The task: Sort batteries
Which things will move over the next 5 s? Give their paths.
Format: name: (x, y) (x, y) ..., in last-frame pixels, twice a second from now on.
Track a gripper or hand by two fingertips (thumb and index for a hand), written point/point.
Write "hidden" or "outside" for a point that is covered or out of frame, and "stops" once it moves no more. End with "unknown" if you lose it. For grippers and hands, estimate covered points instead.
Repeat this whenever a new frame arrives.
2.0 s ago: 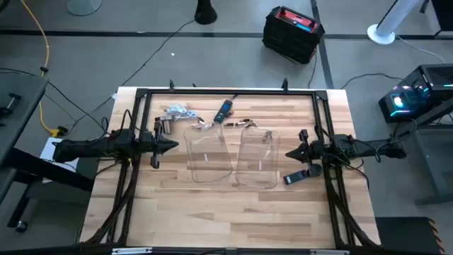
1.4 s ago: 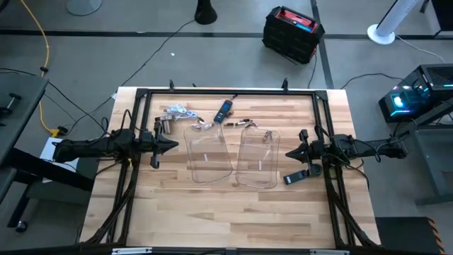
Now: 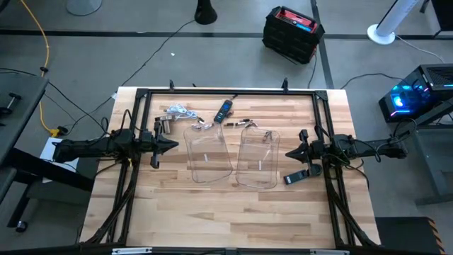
robot's left gripper: (179, 144)/(179, 144) (179, 144)/(179, 144) (179, 144)/(179, 144) (179, 144)/(179, 144) (179, 144)/(179, 144) (173, 120)/(173, 120) (194, 99)/(194, 99) (197, 104)/(197, 104) (188, 118)/(189, 119) (196, 118)/(197, 123) (197, 125)/(196, 130)
robot's right gripper: (286, 155)/(286, 155) (286, 155)/(286, 155) (286, 155)/(286, 155) (286, 155)/(286, 155) (286, 155)/(286, 155) (286, 155)/(286, 155) (303, 125)/(303, 125) (282, 118)/(282, 118) (261, 108)/(261, 108) stops

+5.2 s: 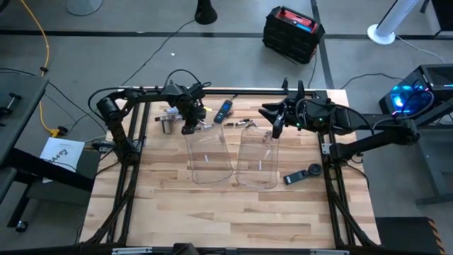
clear plastic tray: (209, 154) (209, 164) stops
silver battery: (196, 127) hidden (197, 127) (197, 127) (196, 122) hidden hidden (214, 164) (215, 162) (215, 158) (216, 154)
robot's left gripper: (197, 125)/(196, 130) (201, 132)/(200, 136) (196, 121)/(195, 125) (196, 126)/(195, 130) (195, 125)/(195, 126) (194, 121)/(195, 122) (214, 153)/(214, 154) (211, 158)/(211, 163) (217, 124)/(216, 134) (211, 115)/(213, 123) (208, 120)/(211, 127)
robot's right gripper: (259, 111)/(262, 106) (259, 111)/(262, 107) (259, 111)/(262, 107) (259, 112)/(262, 107) (259, 112)/(262, 108) (268, 106)/(271, 101) (268, 99)/(272, 95) stops

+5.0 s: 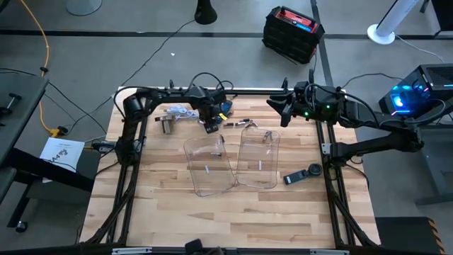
silver battery: (201, 123) hidden hidden (201, 123) (201, 123) (200, 124) (200, 124) hidden hidden (207, 135) (218, 164)
robot's left gripper: (208, 121)/(211, 127) (211, 122)/(211, 123) (205, 153)/(205, 154) (211, 144)/(210, 152) (197, 117)/(197, 125) (200, 118)/(198, 126) (199, 120)/(197, 127) (198, 124)/(197, 128) (197, 124)/(197, 125) (205, 142)/(205, 142) (213, 149)/(211, 156)

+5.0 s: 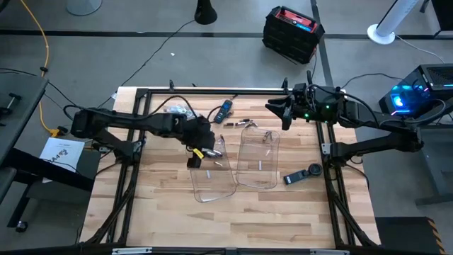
black and copper battery: (202, 117) (202, 117) hidden hidden hidden (240, 135) (249, 162) stops
robot's left gripper: (213, 149)/(211, 156) (201, 105)/(201, 113) (206, 113)/(203, 120) (201, 122)/(201, 123) (209, 113)/(209, 113) (242, 136)/(242, 136) (257, 147)/(256, 152) (229, 110)/(231, 119) (230, 120)/(230, 128) (228, 120)/(228, 127) (231, 125)/(231, 127)

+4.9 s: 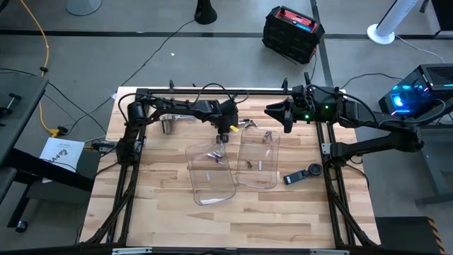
black and copper battery: hidden hidden hidden hidden hidden (236, 133) (249, 145) (257, 151) (255, 147) (254, 142) (253, 142)
robot's left gripper: (229, 127)/(229, 129) (230, 123)/(233, 128) (229, 120)/(234, 126) (229, 125)/(231, 128) (226, 127)/(227, 129) (238, 132)/(238, 133) (257, 142)/(257, 147) (236, 100)/(239, 110) (235, 105)/(239, 112) (231, 106)/(235, 114) (225, 110)/(228, 116)

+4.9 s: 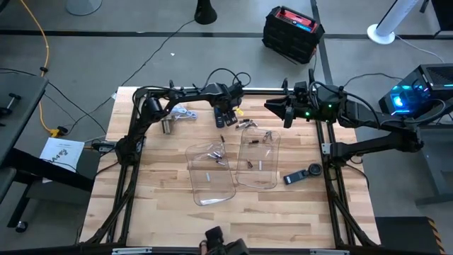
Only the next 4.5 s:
human hand: outside outside outside outside outside outside outside (232, 247)/(219, 237) (222, 246)/(216, 236) (221, 245)/(214, 237)
robot's left gripper: (225, 109)/(229, 116) (222, 114)/(223, 115) (245, 110)/(246, 111) (255, 147)/(254, 149) (242, 107)/(243, 118) (229, 94)/(235, 100) (232, 94)/(238, 100) (237, 92)/(243, 94) (227, 96)/(231, 99) (231, 94)/(234, 97)
robot's right gripper: (265, 105)/(266, 102) (265, 106)/(266, 104) (264, 106)/(266, 103) (264, 107)/(266, 104) (265, 104)/(266, 101) (265, 102)/(267, 98) (266, 99)/(267, 96) (266, 99)/(267, 96) (266, 97)/(268, 94) (267, 95)/(268, 93)

